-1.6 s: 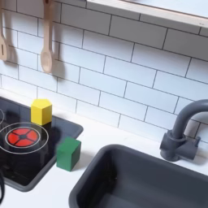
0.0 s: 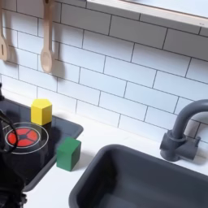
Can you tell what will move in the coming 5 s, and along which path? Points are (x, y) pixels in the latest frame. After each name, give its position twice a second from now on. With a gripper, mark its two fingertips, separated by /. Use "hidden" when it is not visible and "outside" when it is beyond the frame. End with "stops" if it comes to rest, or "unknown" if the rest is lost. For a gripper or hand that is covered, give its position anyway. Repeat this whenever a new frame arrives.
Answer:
gripper: outside outside/(18, 193) outside/(28, 172) (3, 144)/(38, 154) (27, 137)/(60, 146) (39, 129)/(69, 137) (48, 128)/(77, 135) (54, 129)/(82, 137) (55, 136)/(82, 144) (56, 140)/(82, 147) (59, 146)/(84, 154)

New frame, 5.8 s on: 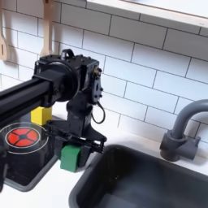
green block: (71, 157) (72, 156) (70, 149) (52, 139) (35, 125) (14, 111) hidden hidden hidden hidden hidden
gripper: (67, 152)/(81, 156) (68, 152)/(81, 156) (65, 142)/(79, 146) (49, 133)/(64, 136) (34, 122)/(49, 125) (13, 106)/(28, 108) outside/(13, 96) outside/(5, 87) outside outside outside

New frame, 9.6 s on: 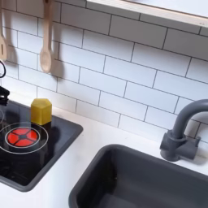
gripper: outside outside outside outside outside/(12, 98) outside/(26, 96) (7, 87)/(34, 93) (13, 87)/(39, 92) (23, 90)/(46, 95) (30, 90)/(53, 95) (30, 92)/(53, 97)

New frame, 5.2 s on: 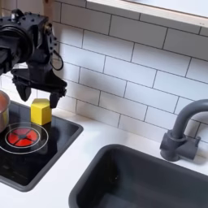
yellow block: (41, 112) (41, 112) (41, 112) (40, 112) (38, 110) (33, 102) (28, 95) (20, 88) (6, 85) (0, 86) hidden
gripper: (29, 95)/(52, 100) (31, 98)/(53, 103) (32, 100)/(50, 104) (33, 101)/(49, 105) (34, 102)/(51, 105) (34, 89)/(51, 93) (24, 81)/(42, 84) (10, 74)/(30, 78) outside/(17, 77) outside/(1, 73) outside

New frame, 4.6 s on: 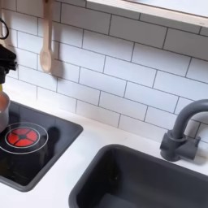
yellow block: (0, 87) hidden hidden hidden hidden hidden hidden (1, 110) stops

